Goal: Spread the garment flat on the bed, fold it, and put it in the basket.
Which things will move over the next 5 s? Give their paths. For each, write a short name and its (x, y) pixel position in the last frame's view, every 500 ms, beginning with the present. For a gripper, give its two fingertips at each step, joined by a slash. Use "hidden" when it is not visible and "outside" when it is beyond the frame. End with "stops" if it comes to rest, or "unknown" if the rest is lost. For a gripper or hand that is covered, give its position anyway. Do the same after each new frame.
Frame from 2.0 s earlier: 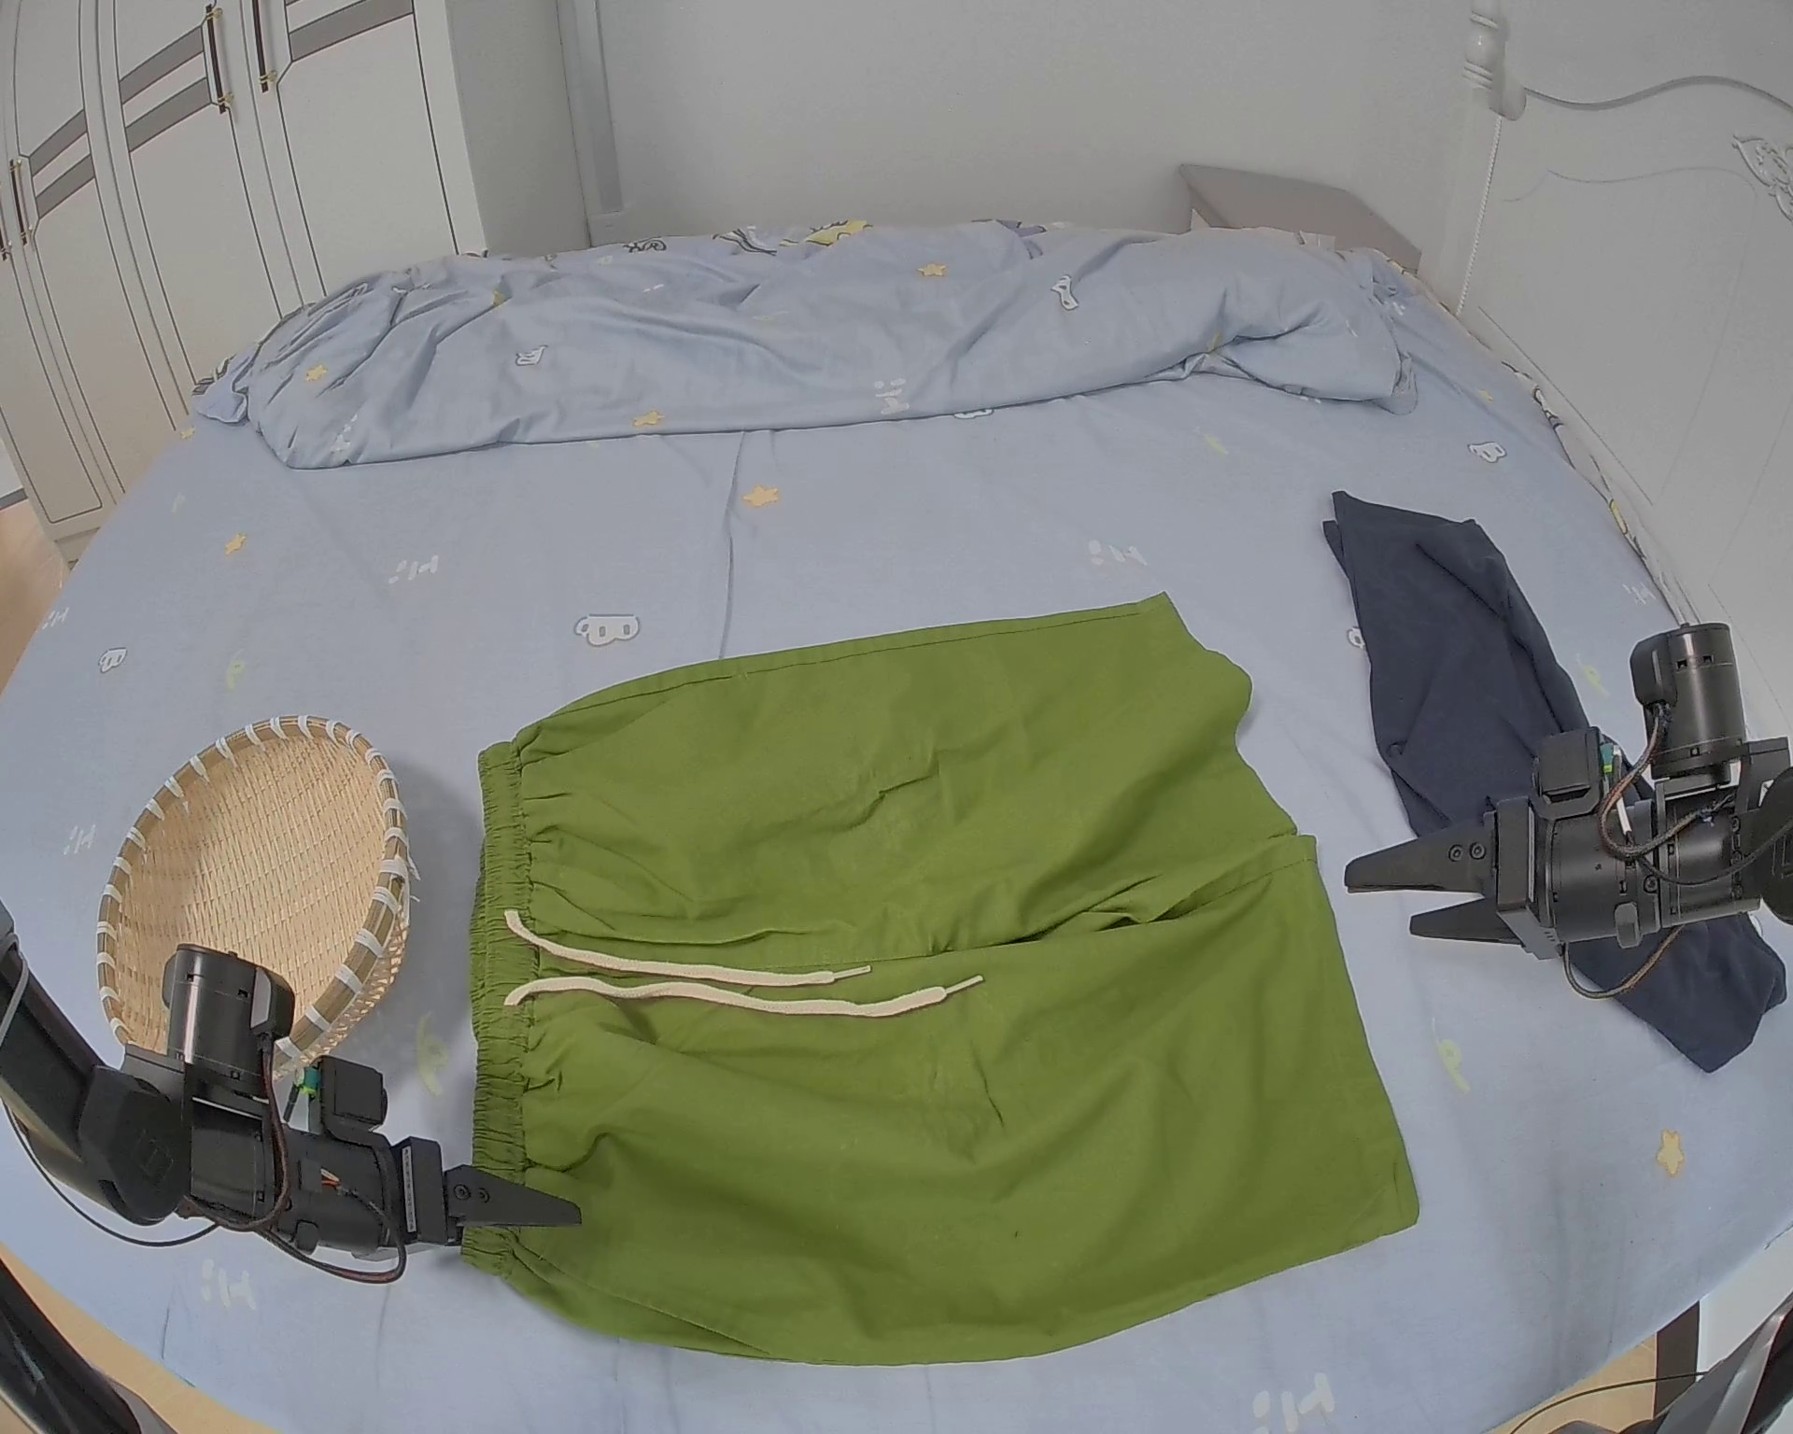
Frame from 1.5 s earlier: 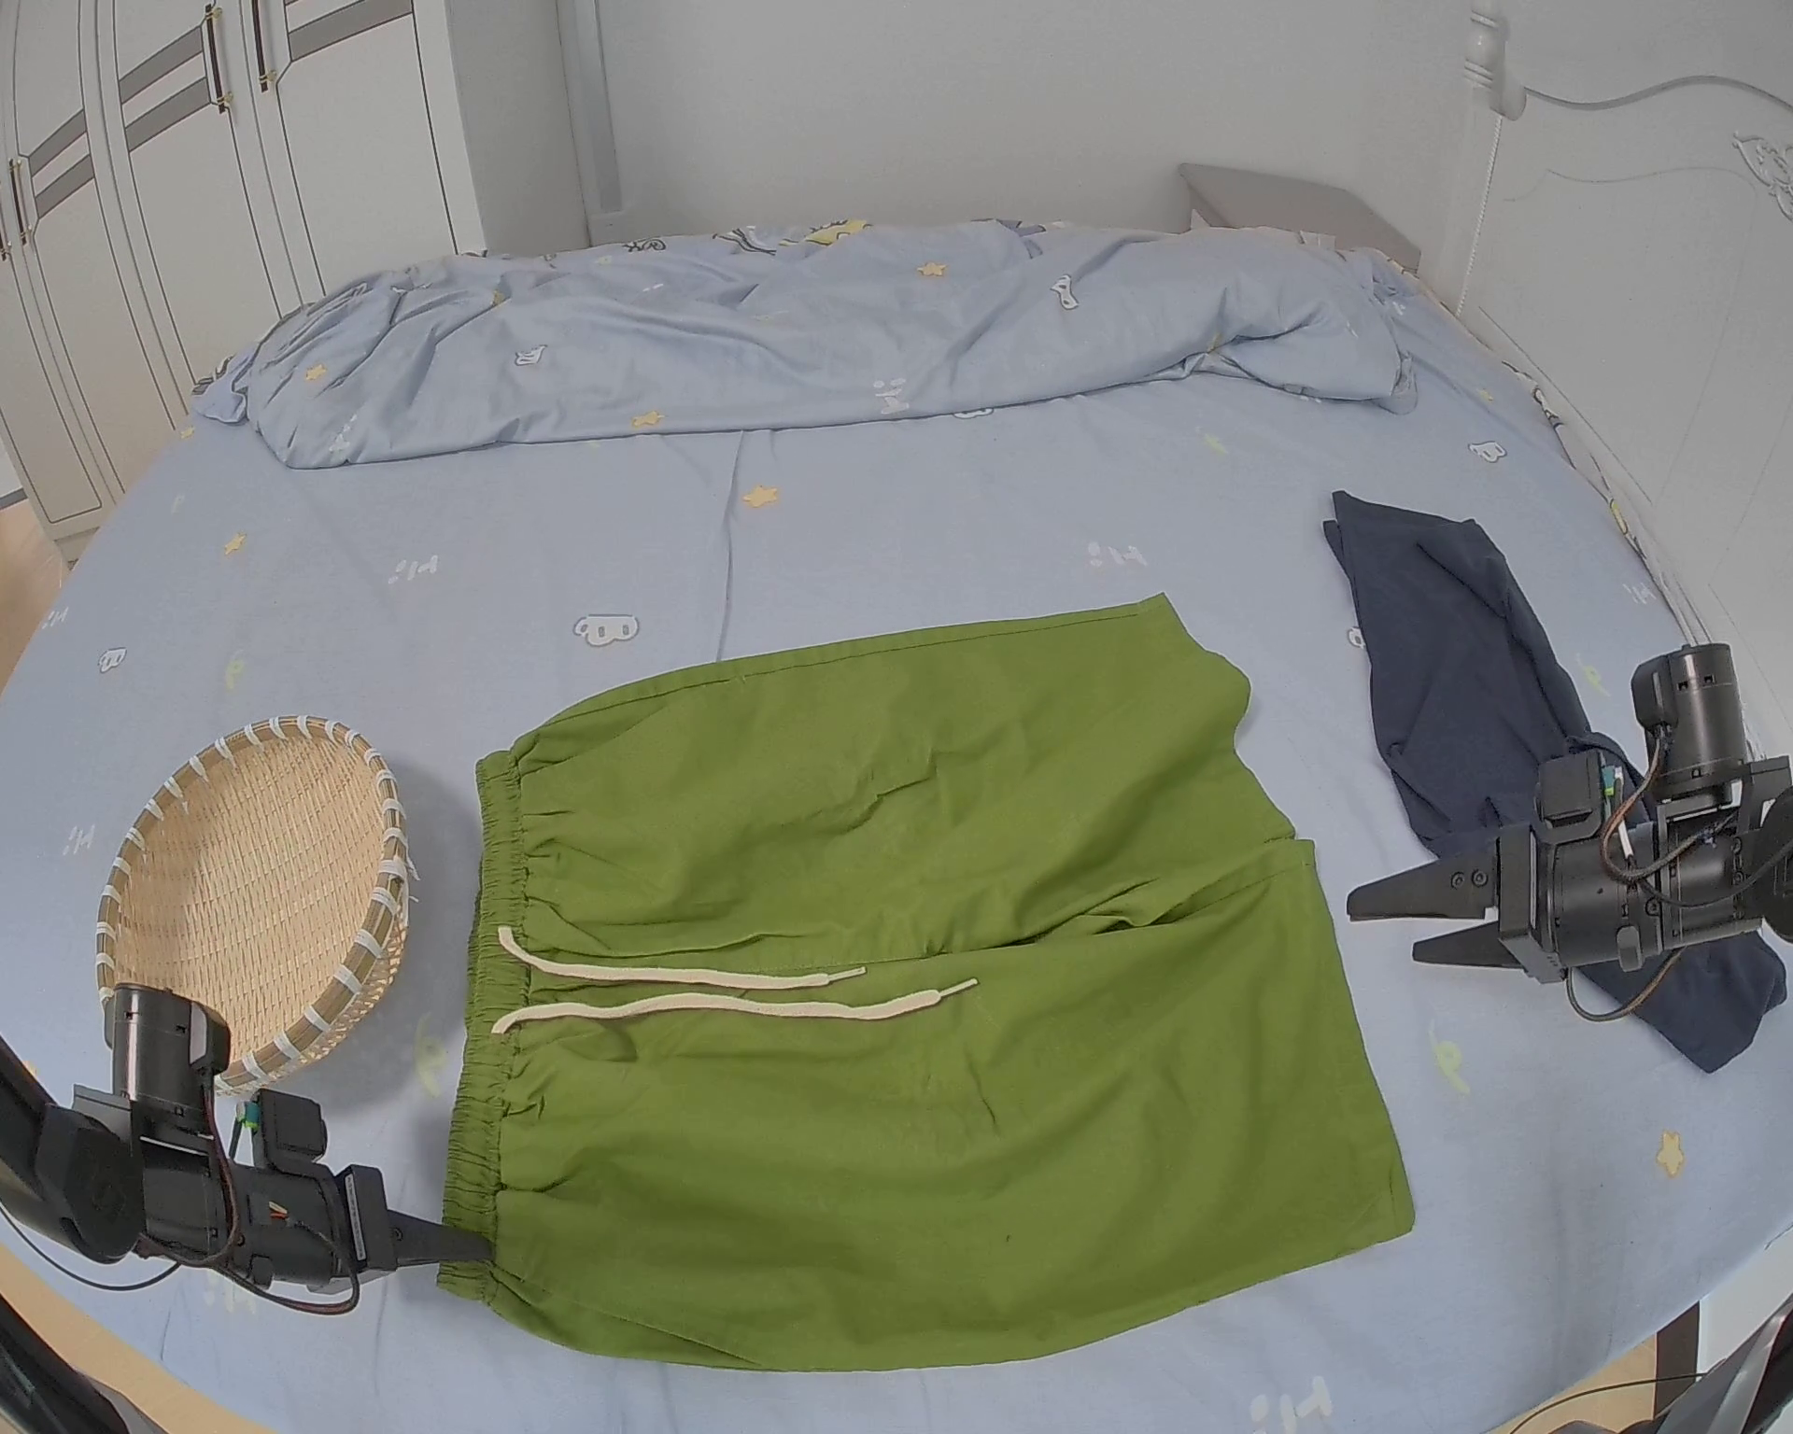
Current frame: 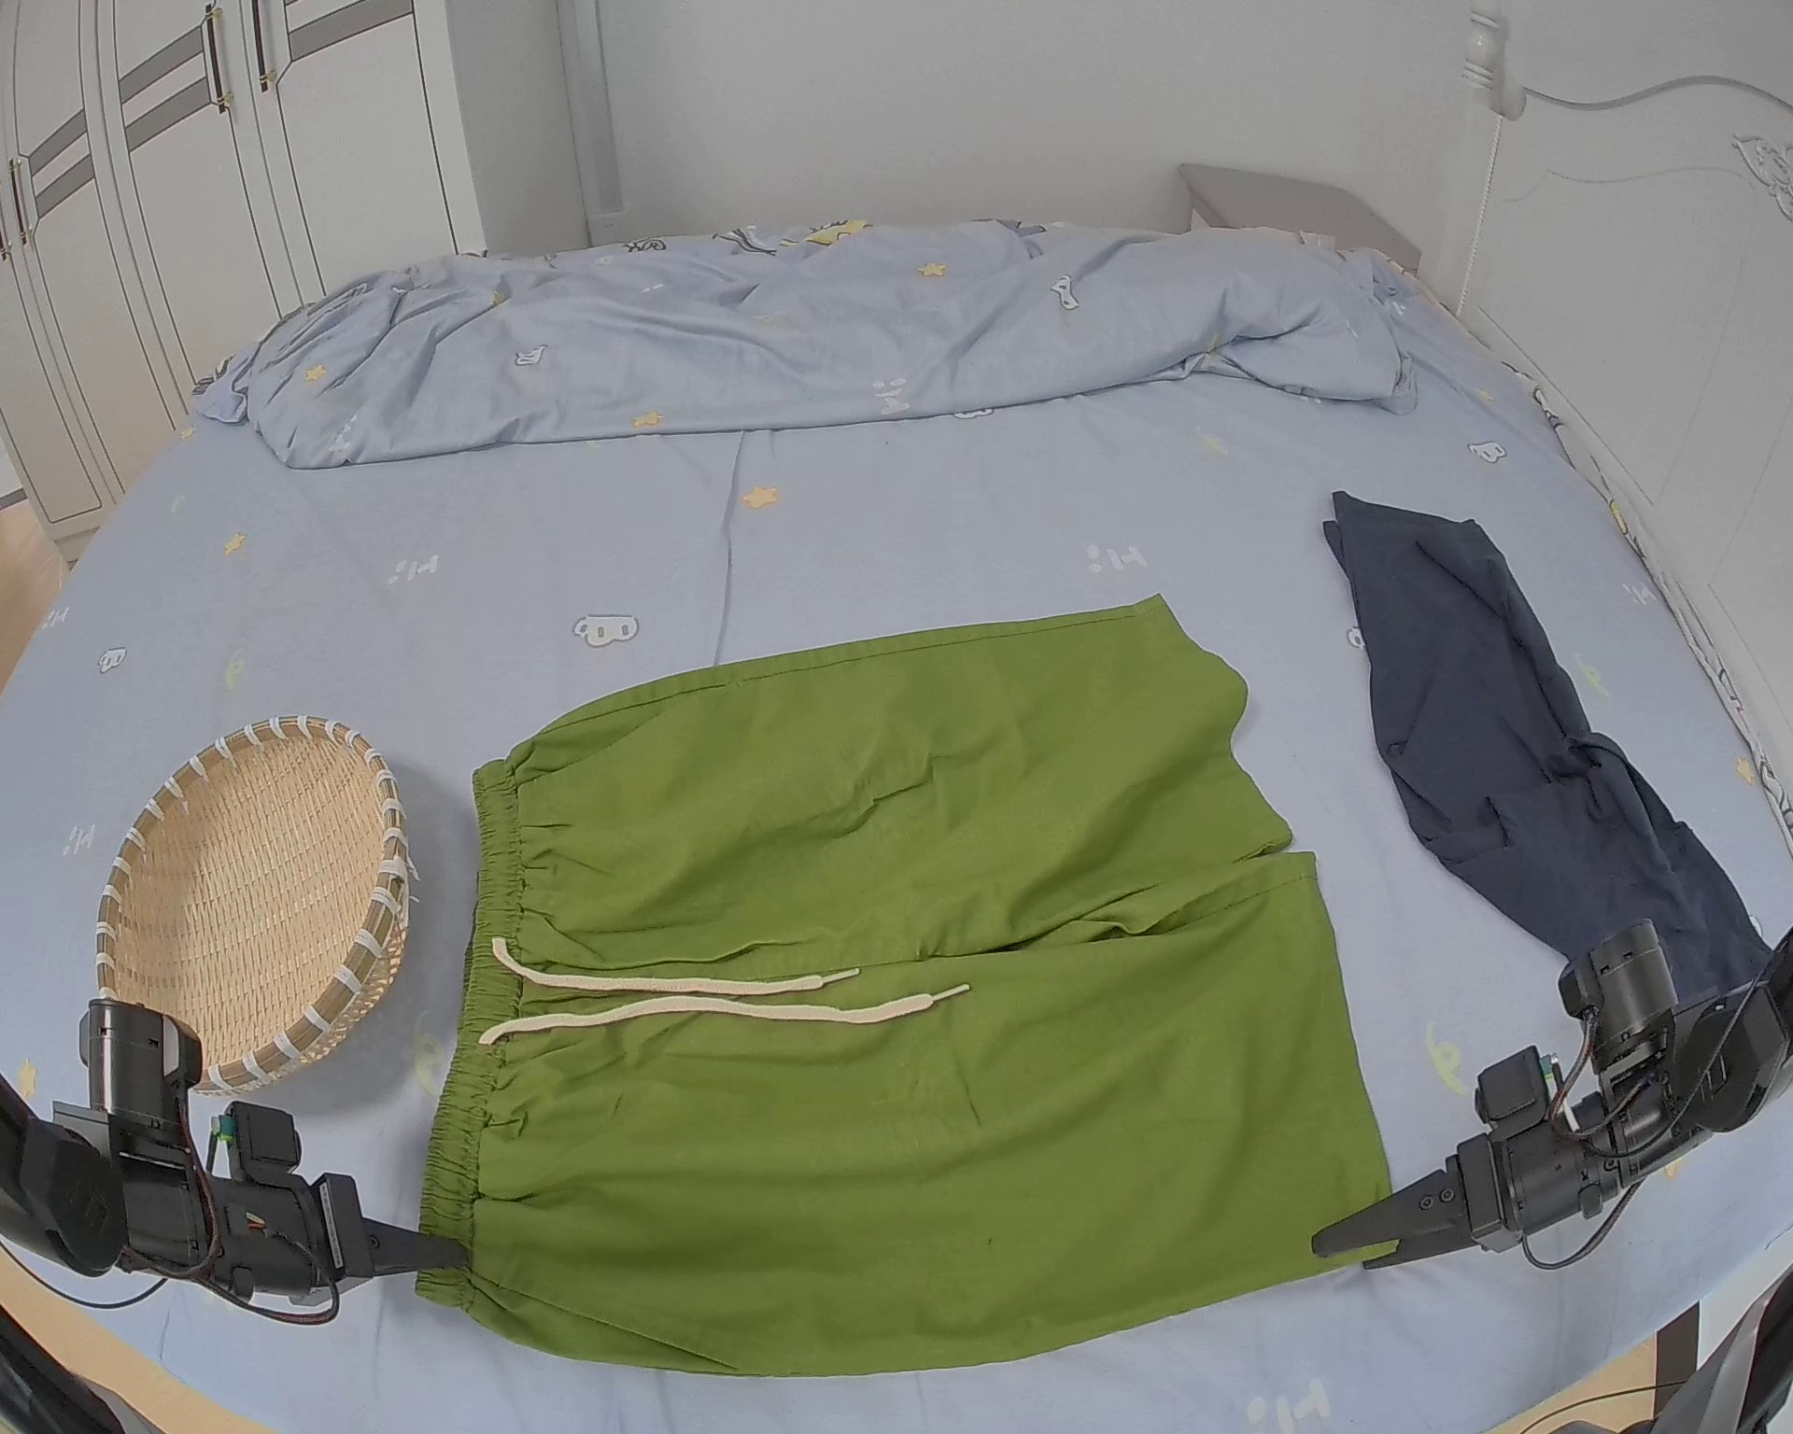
green shorts: (899, 1003) (899, 1003) (901, 1021) (899, 1048) (896, 1004) (896, 907) (911, 835) (895, 825) (884, 820) (877, 814) (872, 806)
robot's left gripper: (453, 1244)/(460, 1241) (449, 1238)/(456, 1235) (445, 1245)/(452, 1243) (411, 1307)/(418, 1305) (402, 1290)/(409, 1287) (383, 1032)/(390, 1024) (419, 824)/(426, 813) (422, 854)/(428, 842) (411, 875)/(418, 864) (396, 868)/(403, 857) (384, 859)/(390, 848)
robot's right gripper: (1319, 1245)/(1369, 1257) (1339, 1229)/(1362, 1237) (1371, 1253)/(1375, 1255) (1390, 1366)/(1394, 1366) (1411, 1308)/(1414, 1309) (1434, 905)/(1438, 910) (1371, 586)/(1379, 591) (1286, 580)/(1293, 584) (1256, 534)/(1263, 538) (1235, 536)/(1242, 538) (1240, 503)/(1247, 507)

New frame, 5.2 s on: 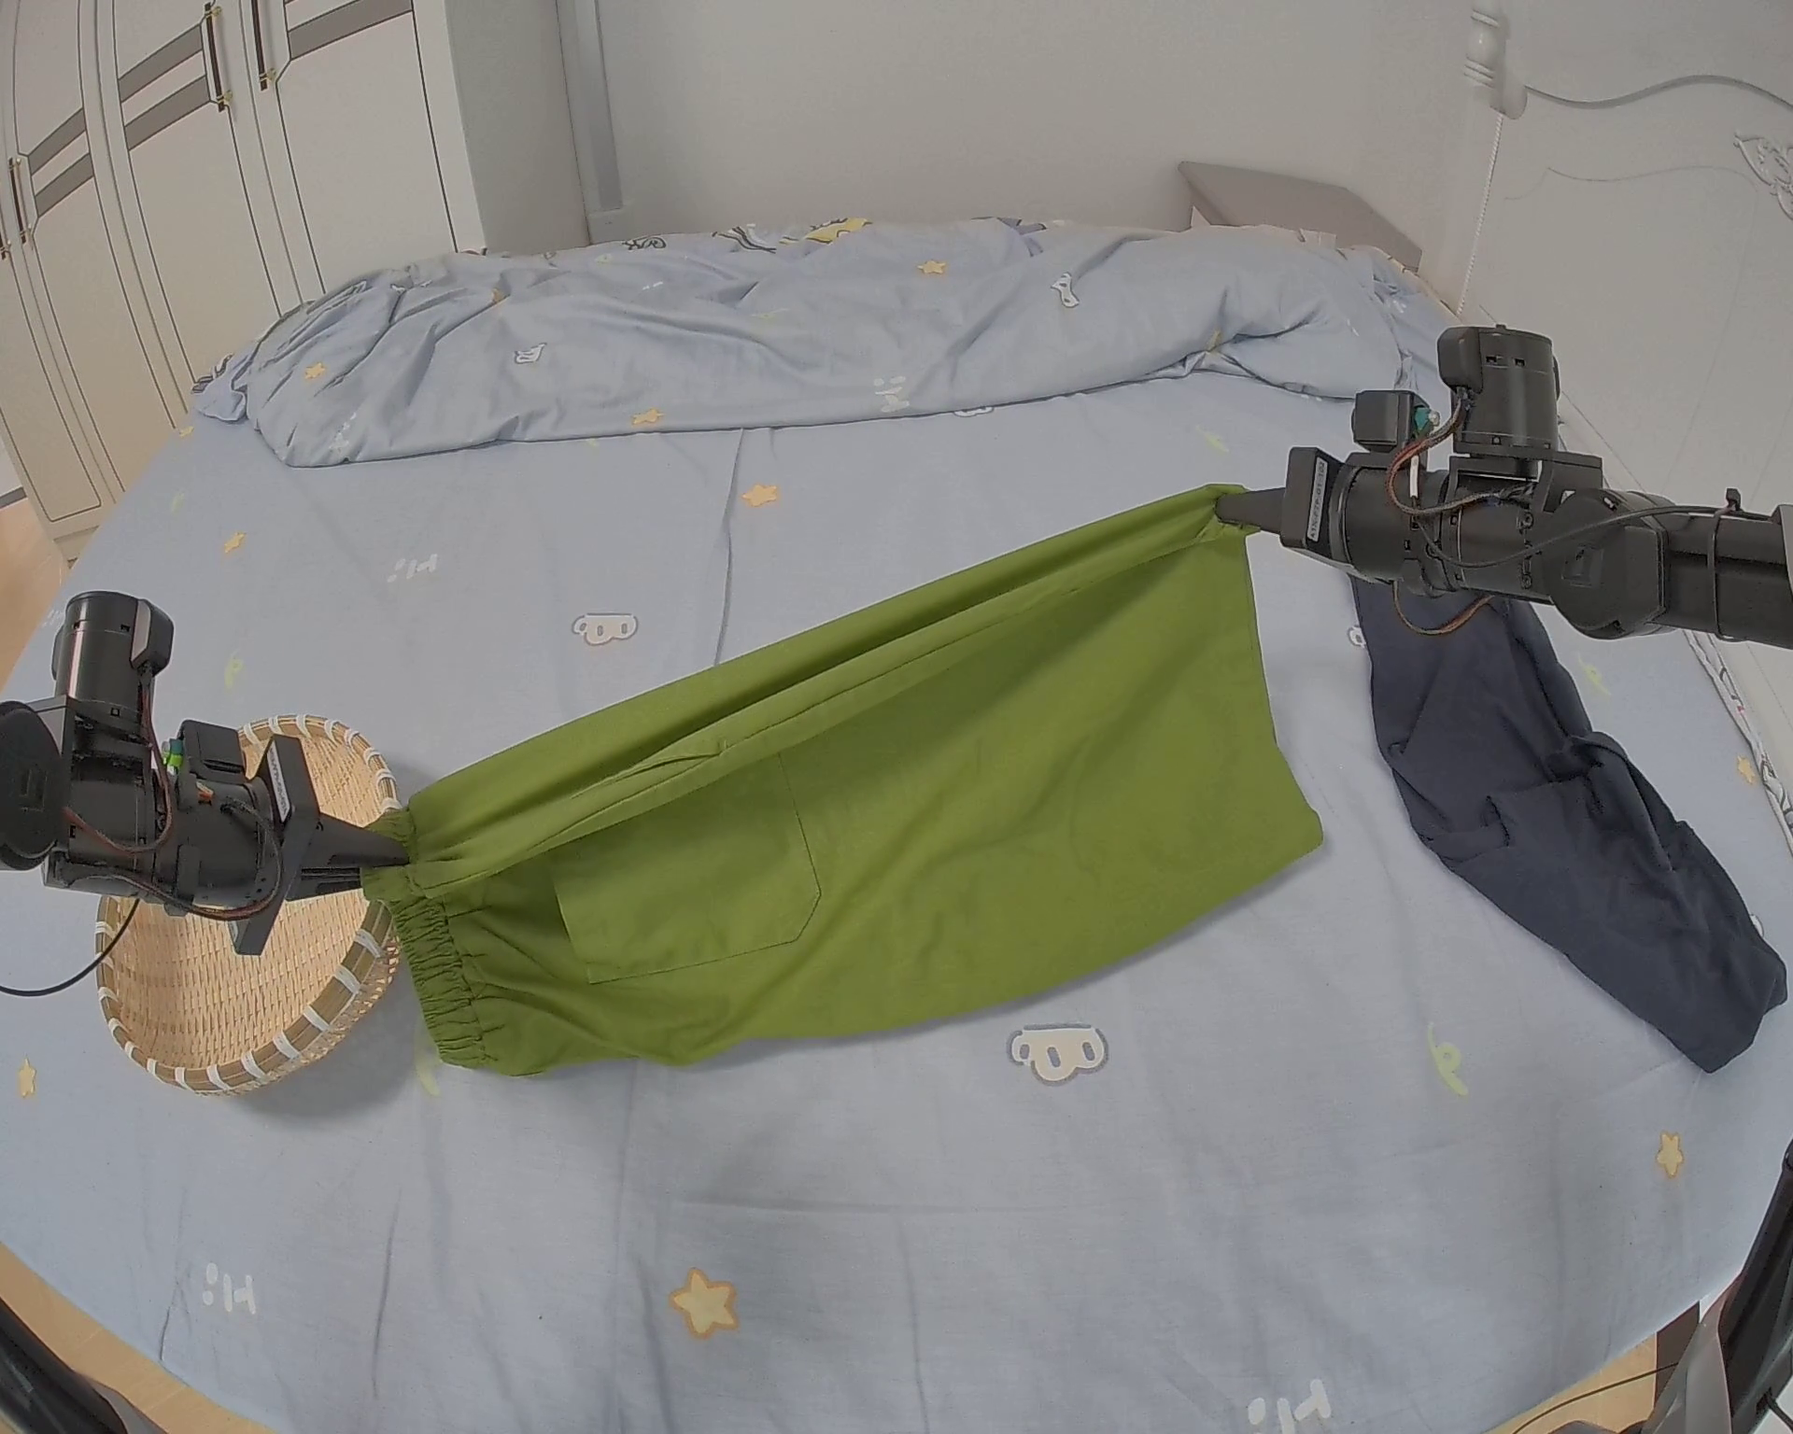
green shorts: (871, 801) (875, 804) (874, 825) (869, 848) stops
woven wicker basket: (255, 905) (254, 904) (247, 901) (238, 899) (238, 899) (238, 899) (238, 899) (238, 899) (236, 897) (232, 884) (230, 875)
robot's left gripper: (387, 859)/(393, 849) (403, 849)/(410, 839) (415, 858)/(442, 819) (429, 870)/(504, 760) (474, 883)/(554, 774) (547, 814)/(623, 705) (522, 772)/(583, 659) (524, 822)/(596, 713) (436, 939)/(523, 870) (426, 950)/(519, 894) (454, 960)/(548, 908)
robot's right gripper: (1240, 505)/(1247, 509) (1228, 517)/(1236, 520) (1203, 532)/(1224, 539) (1156, 560)/(1250, 589) (1197, 599)/(1289, 640) (1231, 608)/(1317, 658) (1243, 596)/(1328, 648) (1243, 595)/(1327, 647) (1239, 603)/(1324, 655) (1231, 614)/(1317, 664) (1227, 615)/(1313, 664)

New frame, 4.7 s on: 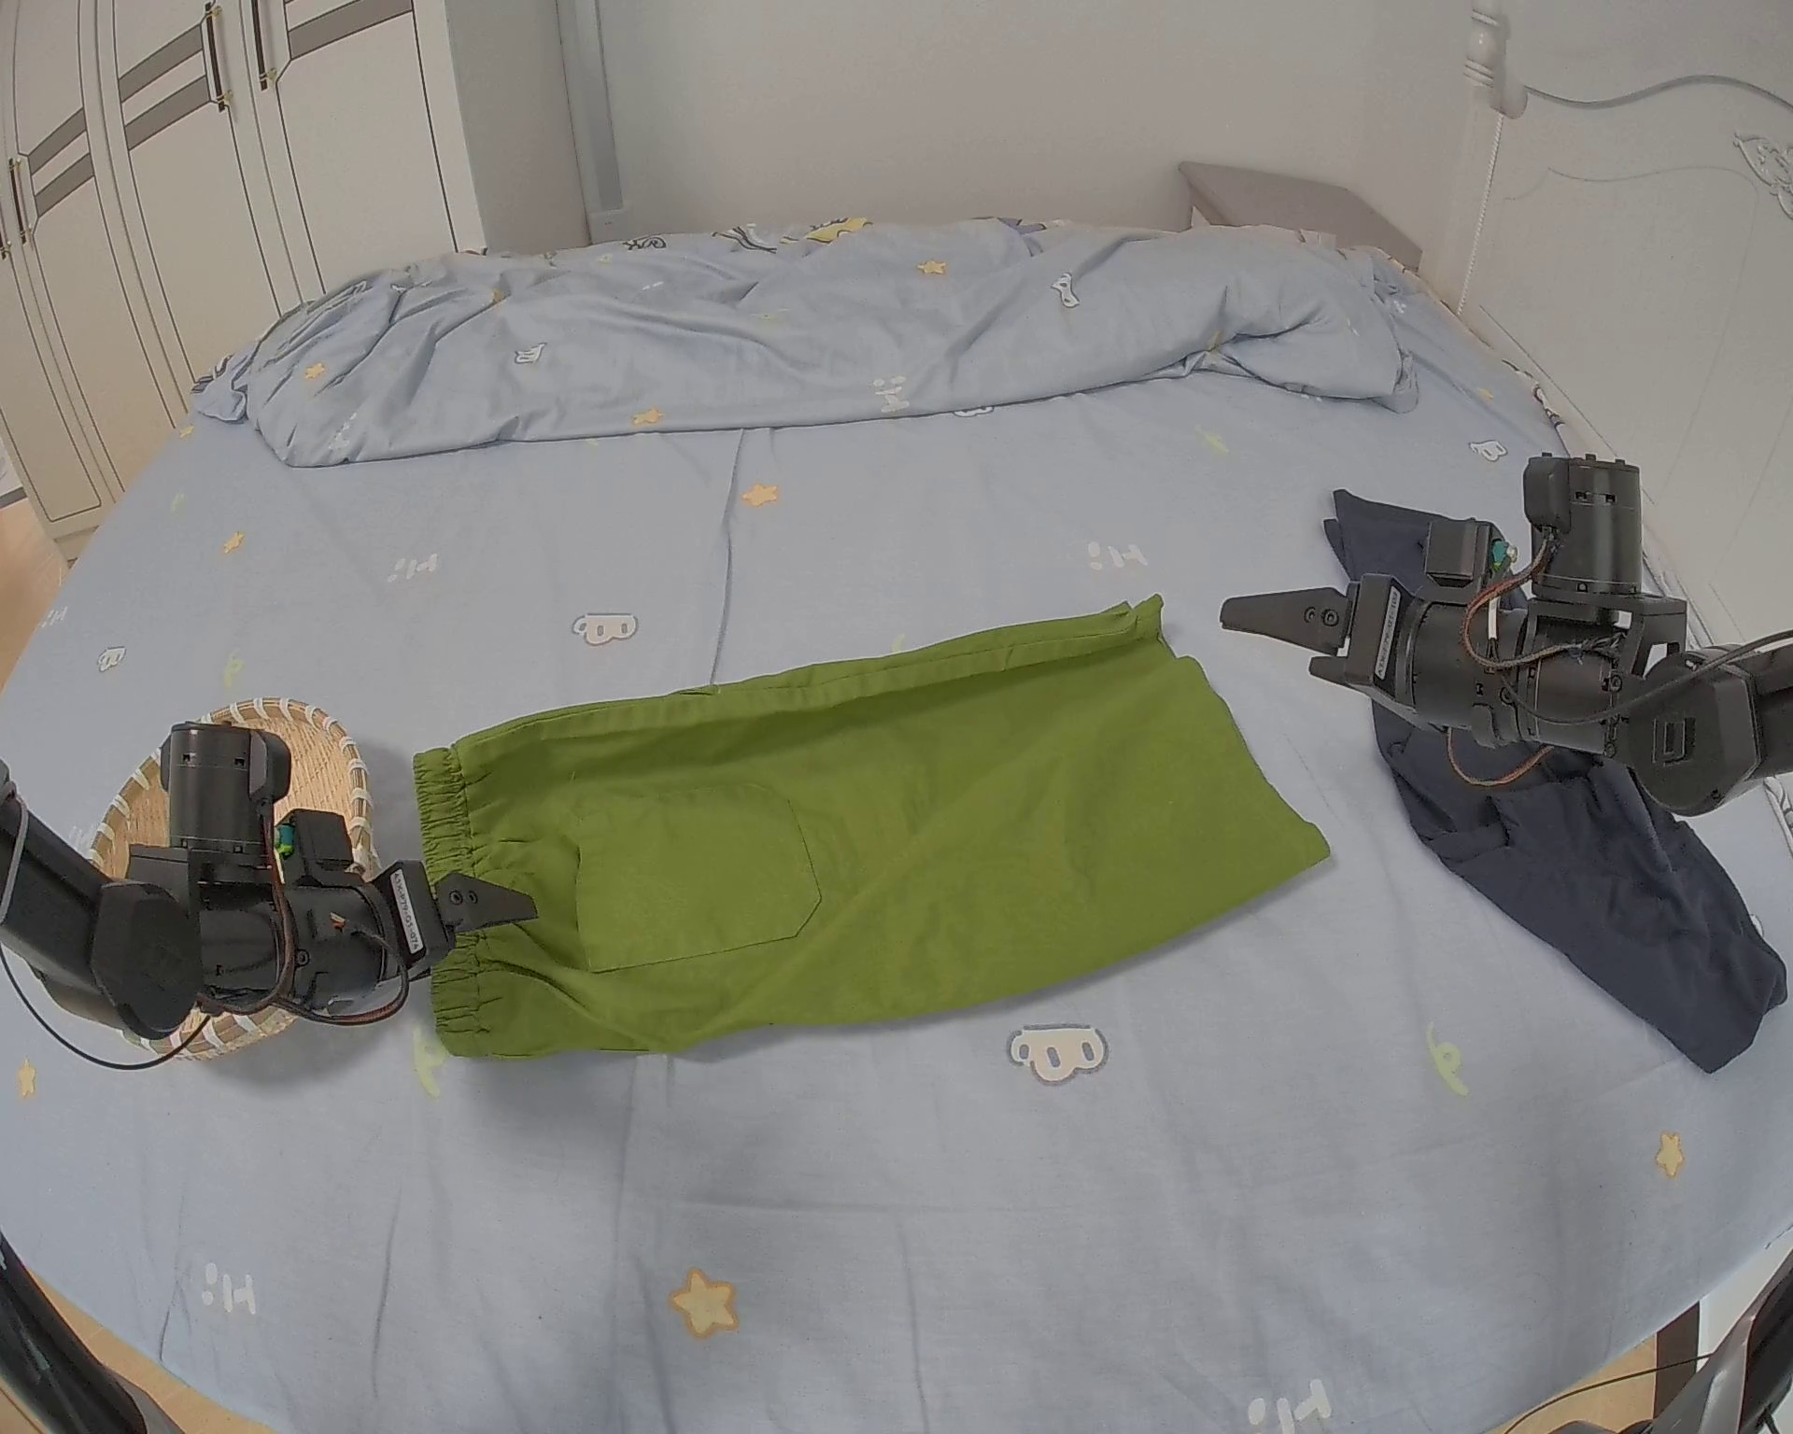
green shorts: (863, 837) (863, 837) (863, 836) (862, 834) (860, 832) (858, 831) (856, 830) (855, 829) (885, 871) (913, 1042) (908, 1103)
robot's left gripper: (435, 950)/(529, 897) (476, 963)/(565, 905) (494, 939)/(541, 895) (511, 907)/(523, 895) (511, 889)/(522, 877) (510, 887)/(522, 875) (505, 880)/(517, 869) (505, 880)/(517, 869) (503, 932)/(516, 920) (493, 1071)/(507, 1065) (490, 1114)/(505, 1109)
robot's right gripper: (1228, 616)/(1315, 665) (1227, 615)/(1313, 664) (1247, 608)/(1332, 659) (1260, 717)/(1347, 762) (1226, 778)/(1302, 821) (1192, 810)/(1267, 852) (1203, 818)/(1260, 851) (1240, 828)/(1248, 832) (1302, 876)/(1310, 881) (1398, 1090)/(1405, 1092) (1376, 1170)/(1414, 1169)

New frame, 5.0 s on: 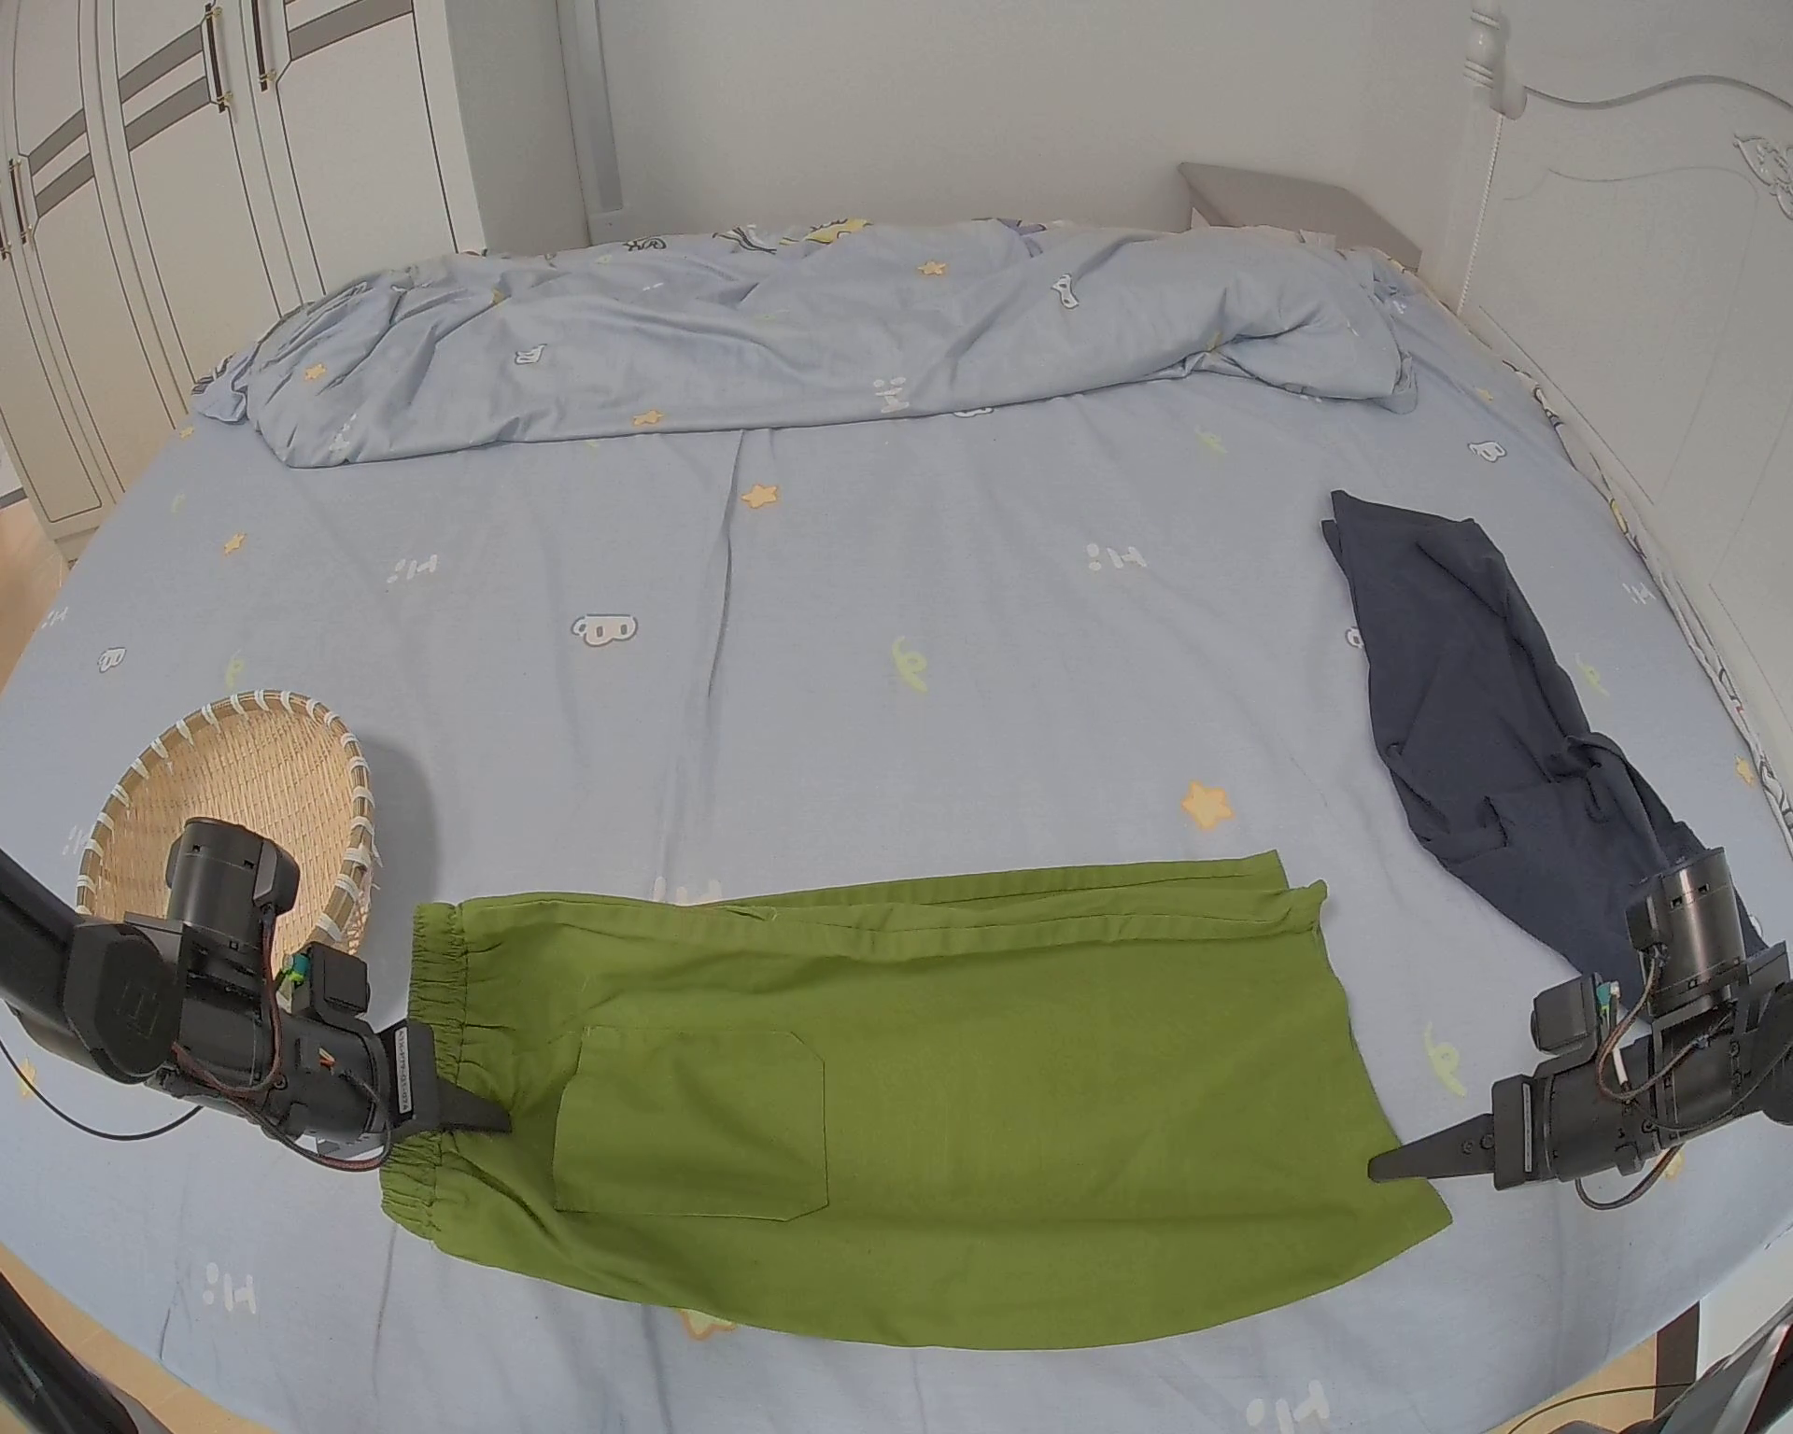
green shorts: (908, 1103) (899, 1101) (797, 1091) (719, 1082) (766, 1075) (885, 1080) (926, 1102) (937, 1115) stops
robot's left gripper: (490, 1114)/(505, 1109) (483, 1104)/(499, 1099) (375, 1038)/(392, 1033) (292, 960)/(312, 958) (479, 879)/(509, 879) (793, 941)/(835, 943) (929, 993)/(971, 996) (1003, 991)/(1275, 975) (750, 941)/(960, 884) (618, 1022)/(727, 999) (683, 1076)/(784, 1057)
robot's right gripper: (1376, 1170)/(1414, 1169) (1321, 926)/(1395, 952) (1272, 896)/(1351, 926) (1268, 903)/(1348, 933) (1273, 901)/(1356, 930) (1273, 902)/(1357, 930) (1278, 898)/(1365, 926) (1281, 894)/(1368, 922) (1288, 876)/(1373, 906) (1338, 804)/(1418, 842) (1351, 802)/(1429, 839)

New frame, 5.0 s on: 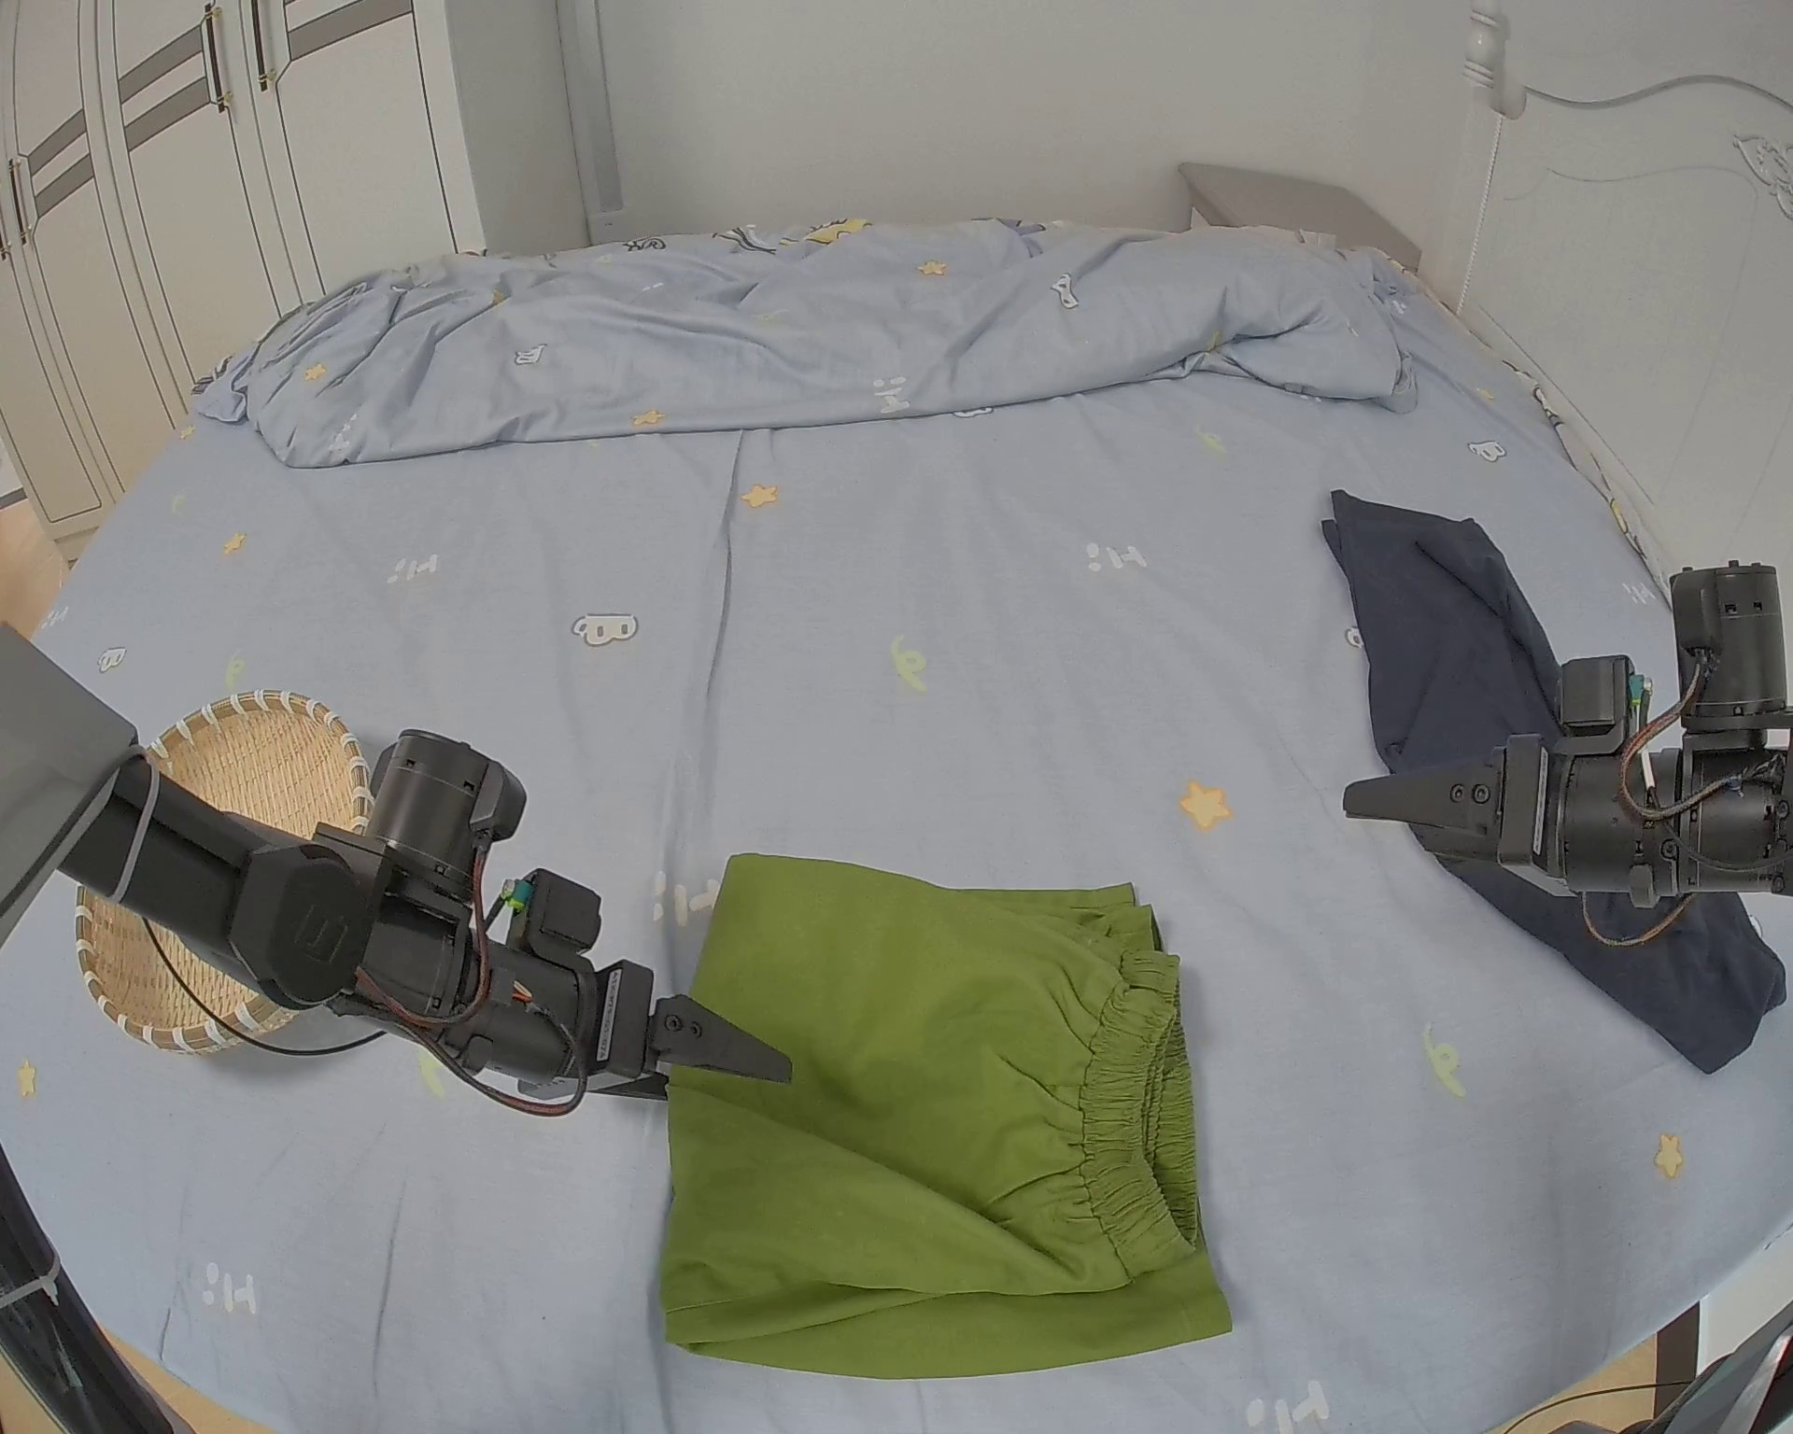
green shorts: (938, 1120) (938, 1120) (940, 1117) (882, 1089) (782, 1045) (724, 1007) (717, 1004) (733, 996) (681, 929) (519, 791) (450, 792)
woven wicker basket: (227, 871) (227, 871) (227, 871) (227, 871) (227, 871) (247, 871) (326, 882) (389, 895) (423, 902) stops
robot's left gripper: (683, 1076)/(784, 1057) (724, 1112)/(830, 1100) (770, 1112)/(876, 1085) (823, 1078)/(834, 1075) (713, 987)/(724, 982) (662, 929)/(673, 924) (664, 928)/(674, 923) (665, 957)/(678, 956) (663, 909)/(678, 918) (405, 711)/(417, 720) (337, 649)/(347, 650)

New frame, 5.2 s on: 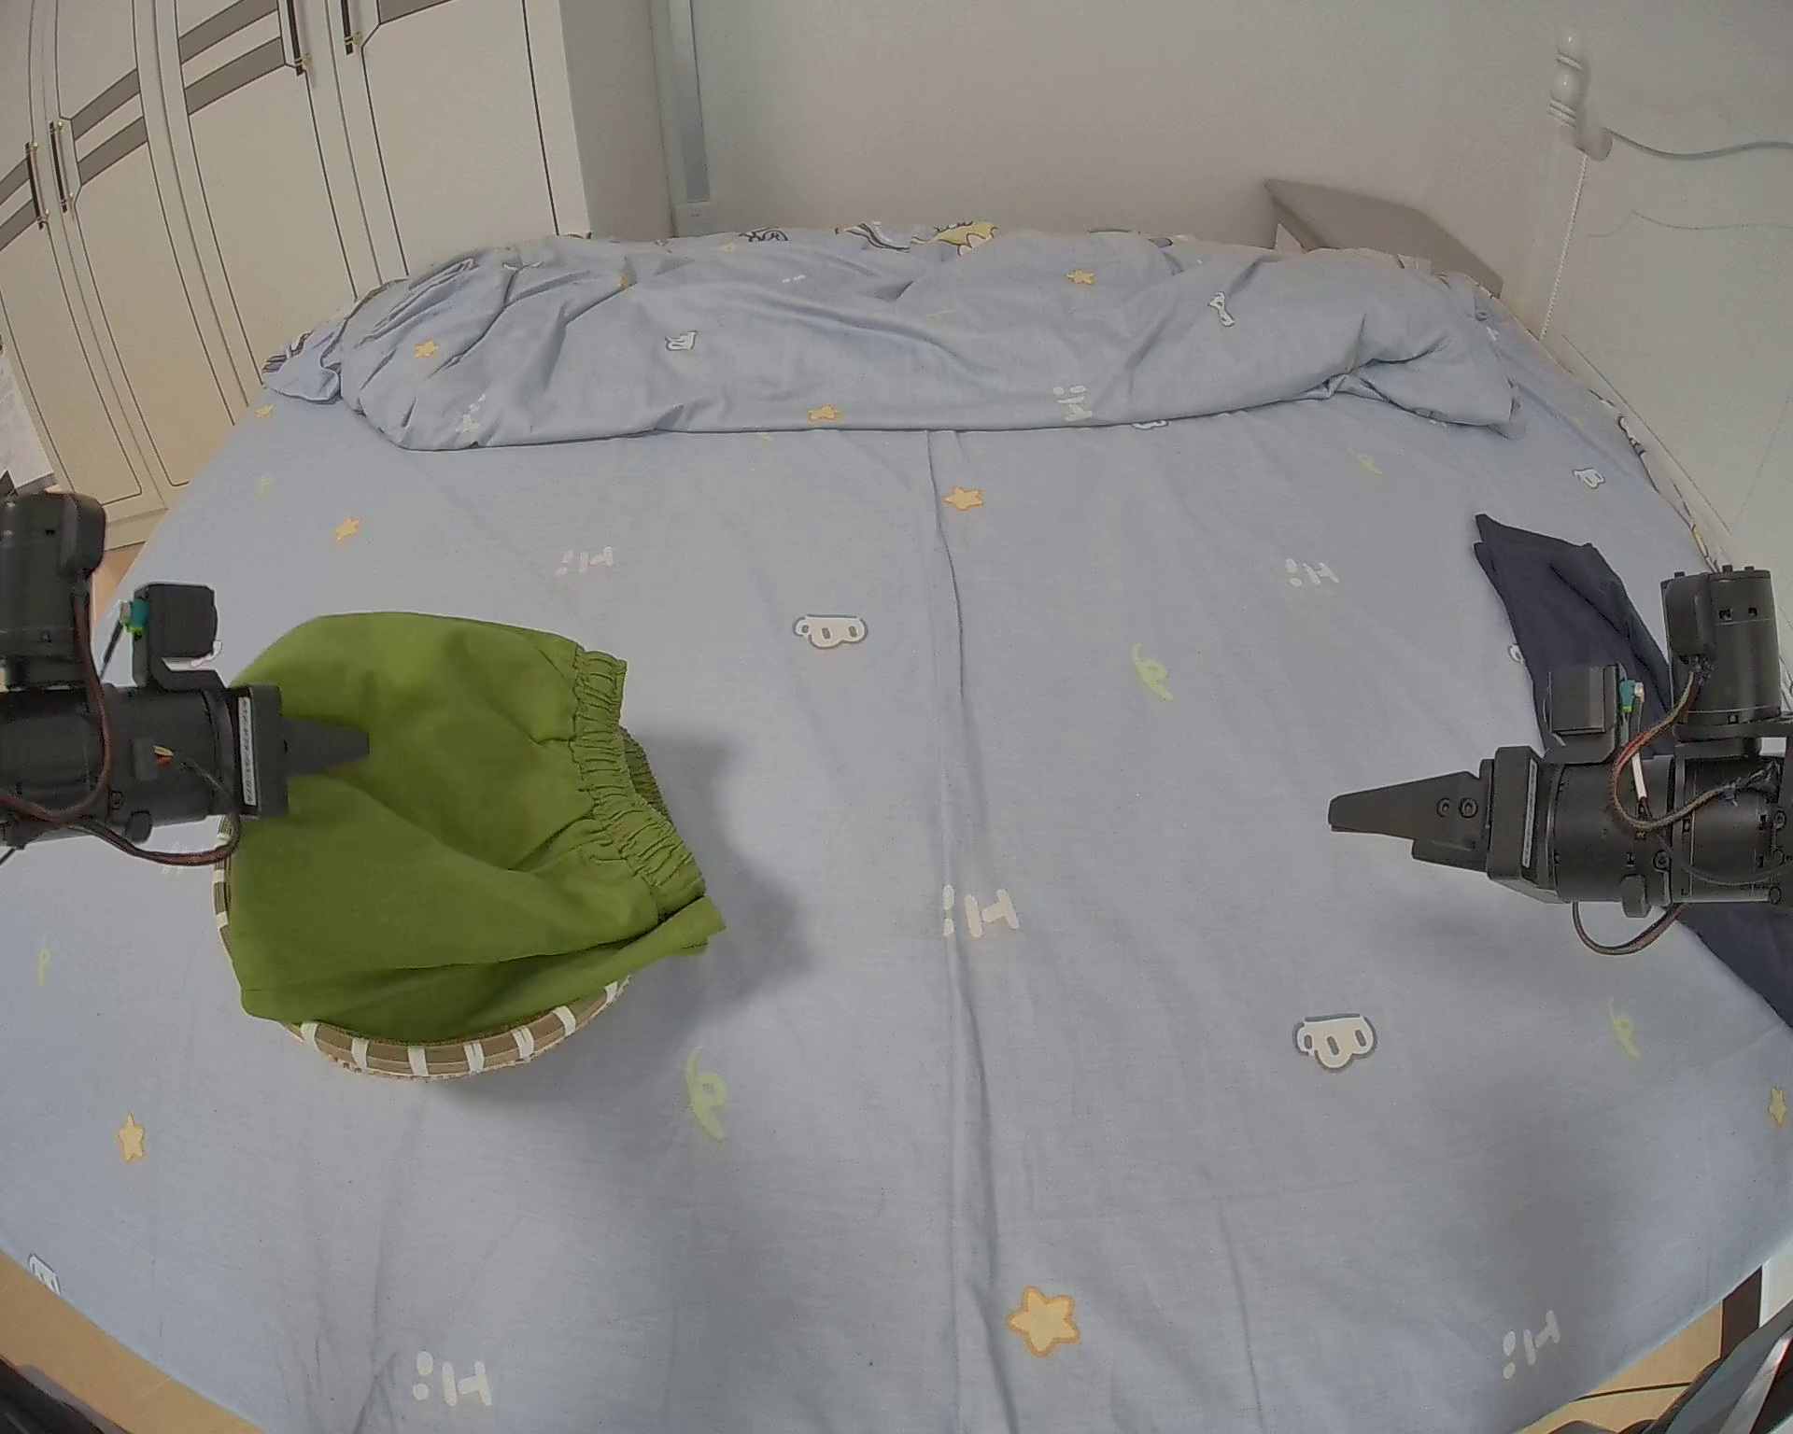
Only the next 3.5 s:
green shorts: (448, 826) (444, 887) (434, 897) stops
robot's left gripper: (353, 727)/(363, 727) (370, 914)/(382, 915) (312, 869)/(426, 863) (150, 738)/(270, 730) (60, 991)/(171, 1052) (98, 1206)/(223, 1283) (104, 1214)/(228, 1284) (61, 1207)/(178, 1247)
robot's right gripper: (1336, 815)/(1417, 847) (1334, 817)/(1416, 848) (1334, 818)/(1416, 849) (1388, 844)/(1465, 866) (1624, 1064)/(1680, 1022) (1659, 1249)/(1743, 1179) (1687, 1187)/(1775, 1129) (1645, 1219)/(1745, 1152)

